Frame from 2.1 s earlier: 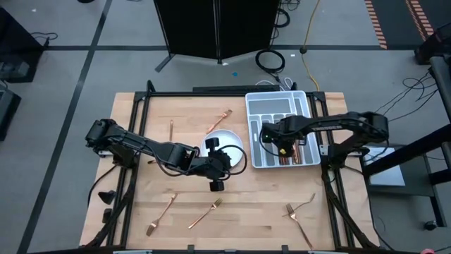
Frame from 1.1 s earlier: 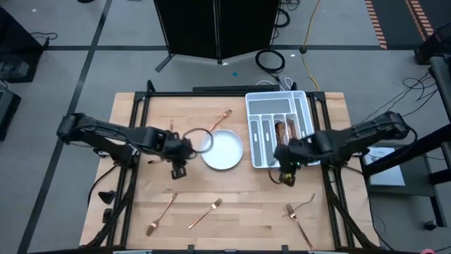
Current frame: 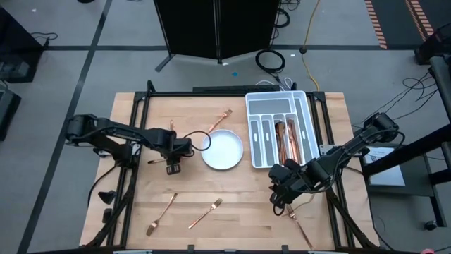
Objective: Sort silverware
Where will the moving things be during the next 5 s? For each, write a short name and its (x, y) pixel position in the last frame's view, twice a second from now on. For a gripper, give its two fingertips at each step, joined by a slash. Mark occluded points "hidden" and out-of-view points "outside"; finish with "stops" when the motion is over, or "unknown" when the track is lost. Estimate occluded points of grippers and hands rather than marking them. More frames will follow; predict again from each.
copper fork: (166, 159) (167, 160) (174, 162) (209, 164) (249, 146) (266, 139) (264, 138) (264, 139) (265, 136) (276, 123) (270, 137)
robot's left gripper: (176, 155)/(177, 160) (174, 157)/(175, 161) (179, 160)/(179, 160) (216, 162)/(216, 162) (252, 142)/(252, 142) (269, 134)/(268, 134) (267, 134)/(267, 134) (266, 134)/(266, 134) (266, 131)/(265, 132) (255, 125)/(254, 127) (237, 142)/(233, 146)
robot's right gripper: (270, 187)/(272, 182) (271, 189)/(273, 184) (271, 190)/(273, 185) (273, 186)/(275, 181) (270, 159)/(273, 154) (268, 140)/(271, 137) (264, 139)/(267, 136) (262, 138)/(265, 134) (263, 134)/(263, 134) (273, 123)/(273, 123) (266, 136)/(266, 136)

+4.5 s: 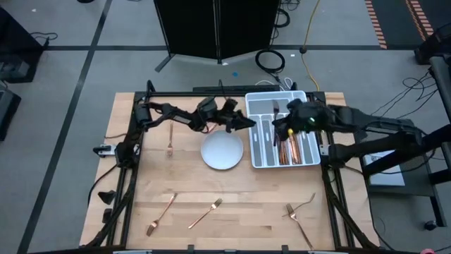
copper fork: (276, 123) (270, 137) (268, 142) stops
copper fork: (219, 121) (219, 121) (219, 121) (219, 121) (219, 121) (219, 121) (219, 121) (217, 120) (221, 118) (245, 130) (257, 134)
robot's left gripper: (255, 125)/(254, 127) (237, 142)/(233, 146) (232, 137)/(233, 143) (232, 137)/(233, 144) (217, 113)/(220, 118) (221, 116)/(223, 120) (218, 117)/(220, 121) (216, 122)/(216, 122) (220, 114)/(220, 114) (253, 129)/(253, 129) (273, 135)/(273, 135)
robot's right gripper: (273, 123)/(273, 123) (266, 136)/(266, 136) (265, 139)/(265, 139) (266, 137)/(268, 137) (267, 133)/(269, 131) (267, 142)/(269, 140) (269, 144)/(271, 142) (269, 144)/(270, 142) (270, 147)/(271, 144) (280, 136)/(281, 133) (282, 137)/(284, 135)

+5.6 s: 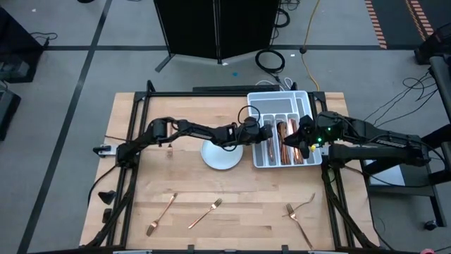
copper fork: (171, 138) (171, 138) (171, 138) (171, 138) (171, 138) (171, 138) (182, 130) (214, 123) (249, 134) (268, 140) (270, 140)
robot's left gripper: (271, 133)/(273, 133) (272, 130)/(274, 130) (232, 124)/(234, 126) (176, 121)/(178, 123) (168, 135)/(174, 138) (168, 139)/(175, 142) (172, 139)/(172, 139) (215, 126)/(215, 126) (250, 130)/(250, 130) (270, 136)/(270, 136) (269, 135)/(268, 135)

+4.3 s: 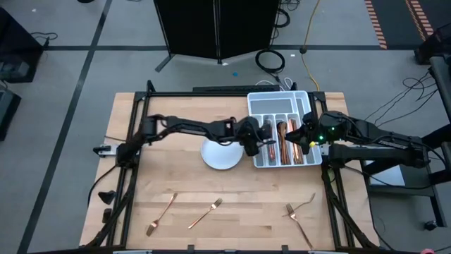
robot's left gripper: (268, 135)/(268, 135) (269, 136)/(269, 136) (272, 134)/(268, 135) (271, 138)/(267, 140) (266, 136)/(262, 139) (210, 154)/(210, 159) (176, 190)/(179, 195) (161, 214)/(165, 218) (158, 214)/(162, 219) (159, 217)/(161, 222) (160, 218)/(161, 218)
robot's right gripper: (284, 138)/(286, 135) (285, 138)/(286, 135) (285, 138)/(286, 136) (285, 139)/(286, 137) (286, 140)/(287, 137) (288, 143)/(289, 141) (287, 152)/(288, 148) (286, 155)/(287, 151) stops

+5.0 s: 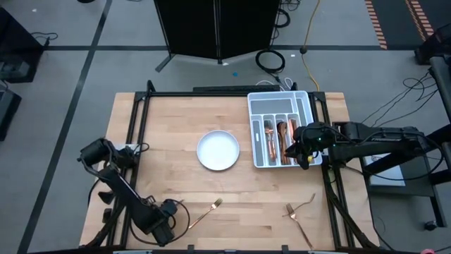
copper fork: (165, 215) (192, 189) (244, 162) (256, 143) (257, 145) (261, 149) (265, 152) (266, 154) (264, 155) stops
robot's left gripper: (160, 218)/(161, 218) (190, 195)/(190, 195) (243, 169)/(243, 169) (261, 148)/(261, 148) (261, 147)/(261, 147) (261, 141)/(261, 141) (263, 145)/(264, 151) (246, 162)/(246, 169) (234, 147)/(235, 154) (258, 150)/(258, 158) (255, 152)/(255, 159)
robot's right gripper: (285, 155)/(285, 152) (285, 156)/(285, 153) (289, 160)/(289, 156) (279, 152)/(278, 148) (265, 156)/(263, 145) (258, 151)/(258, 147) (270, 153)/(270, 153) (282, 156)/(282, 156) (285, 159)/(285, 159) (276, 158)/(276, 158) (274, 157)/(274, 157)

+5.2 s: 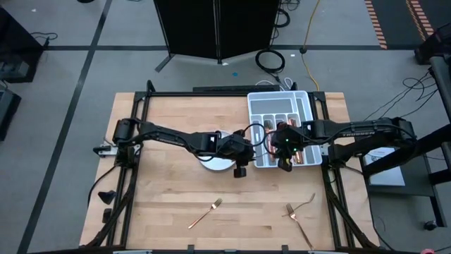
copper fork: (262, 155) (257, 151) (255, 141) (265, 134) (271, 139) (271, 138) (272, 140) (273, 144) (271, 154) (268, 163) (268, 162)
robot's left gripper: (255, 152)/(255, 159) (255, 155)/(255, 157) (252, 137)/(253, 139) (270, 139)/(270, 140) (273, 150)/(273, 151) (273, 147)/(273, 148) (273, 150)/(273, 151) (274, 151)/(274, 153) (273, 152)/(274, 158) (273, 158)/(275, 165) (273, 159)/(273, 160)
robot's right gripper: (274, 157)/(274, 157) (273, 157)/(274, 155) (287, 157)/(287, 153) (291, 139)/(291, 136) (285, 135)/(284, 129) (281, 140)/(282, 132) (280, 138)/(279, 127) (278, 133)/(278, 132) (276, 143)/(276, 143) (274, 146)/(274, 146) (273, 146)/(273, 145)

